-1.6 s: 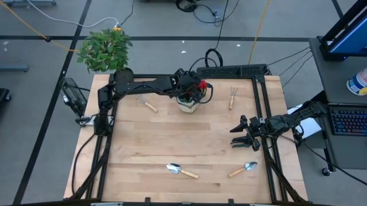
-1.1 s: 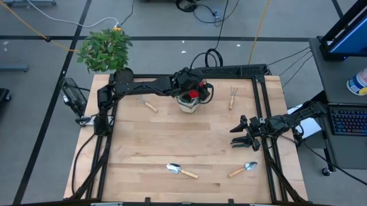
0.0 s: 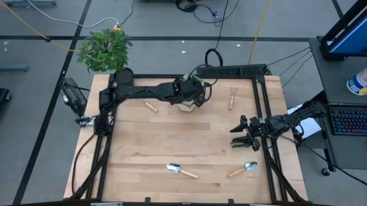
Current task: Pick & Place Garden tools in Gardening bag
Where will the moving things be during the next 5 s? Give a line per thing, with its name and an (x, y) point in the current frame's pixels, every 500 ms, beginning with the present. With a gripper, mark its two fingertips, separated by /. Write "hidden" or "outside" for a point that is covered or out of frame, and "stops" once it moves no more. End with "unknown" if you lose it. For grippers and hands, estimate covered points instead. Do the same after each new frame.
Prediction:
robot's left gripper: (194, 85)/(198, 88) (200, 82)/(203, 85) (193, 86)/(197, 89) (192, 79)/(196, 83) (155, 99)/(160, 101) (154, 109)/(156, 113) (148, 114)/(148, 119) (149, 110)/(149, 115) (155, 106)/(154, 110) stops

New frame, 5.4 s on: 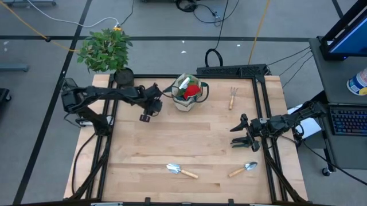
wooden-handled hand rake: hidden hidden (143, 108) (142, 107) (163, 99) (170, 93) (175, 87) (179, 82) (181, 84) (182, 85) (183, 86)
robot's left gripper: (157, 108)/(155, 112) (158, 110)/(157, 114) (156, 111)/(156, 113) (157, 106)/(158, 108) (171, 92)/(171, 94) (178, 72)/(179, 74) (185, 71)/(186, 73) (182, 71)/(184, 72) (185, 74)/(187, 76) stops

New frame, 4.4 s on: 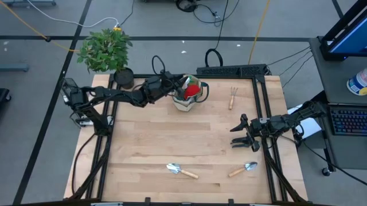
robot's left gripper: (185, 74)/(188, 77) (185, 72)/(188, 75) (196, 80)/(198, 83) (198, 86)/(199, 90) (178, 96)/(179, 100) (168, 103)/(169, 107) (157, 110)/(158, 114) (151, 109)/(151, 113) stops
robot's right gripper: (234, 140)/(231, 132) (234, 140)/(231, 132) (233, 138)/(230, 130) (233, 138)/(230, 130) (232, 136)/(230, 128) (238, 107)/(238, 105) (240, 105)/(240, 103) (240, 99)/(243, 95) (230, 107)/(234, 100) (230, 110)/(233, 102) (229, 117)/(230, 108)

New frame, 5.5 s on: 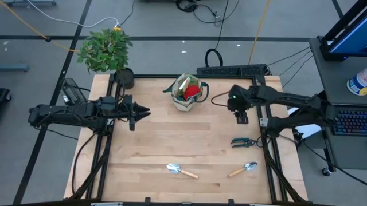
wooden-handled hand fork: hidden hidden hidden hidden hidden (232, 98) (232, 98) hidden (204, 108) (195, 96) (185, 85)
robot's right gripper: (233, 113)/(232, 106) (234, 103)/(230, 96) (233, 104)/(229, 98) (232, 104)/(228, 97) (231, 106)/(226, 100) (233, 106)/(228, 101) (232, 107)/(230, 105) (226, 105)/(225, 103) (207, 107)/(206, 105) (193, 90)/(193, 89) (186, 78)/(187, 76)

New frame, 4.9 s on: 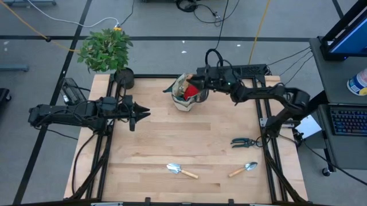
wooden-handled hand fork: (186, 85) (184, 85) (181, 88) (180, 90) stops
robot's right gripper: (187, 78)/(188, 77) (184, 79)/(185, 77) (179, 81)/(179, 79) (179, 86)/(179, 84) (178, 89)/(180, 83) (178, 91)/(180, 81) (200, 117)/(199, 108) (226, 133)/(224, 124) (238, 143)/(235, 134) (243, 145)/(241, 136) (237, 143)/(236, 136)

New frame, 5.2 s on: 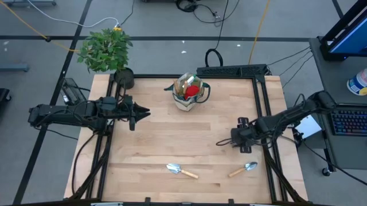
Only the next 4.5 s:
green pruning shears: (245, 142) (244, 142) (233, 145) (209, 128) (206, 99) (193, 86) (183, 85) (181, 87) (181, 89) (182, 90)
robot's right gripper: (236, 141)/(236, 134) (232, 143)/(232, 138) (223, 142)/(223, 141) (202, 122)/(202, 121) (209, 86)/(209, 85) (197, 76)/(197, 75) (181, 77)/(182, 75) (179, 78)/(180, 76) (180, 77)/(181, 75) (179, 81)/(181, 79)

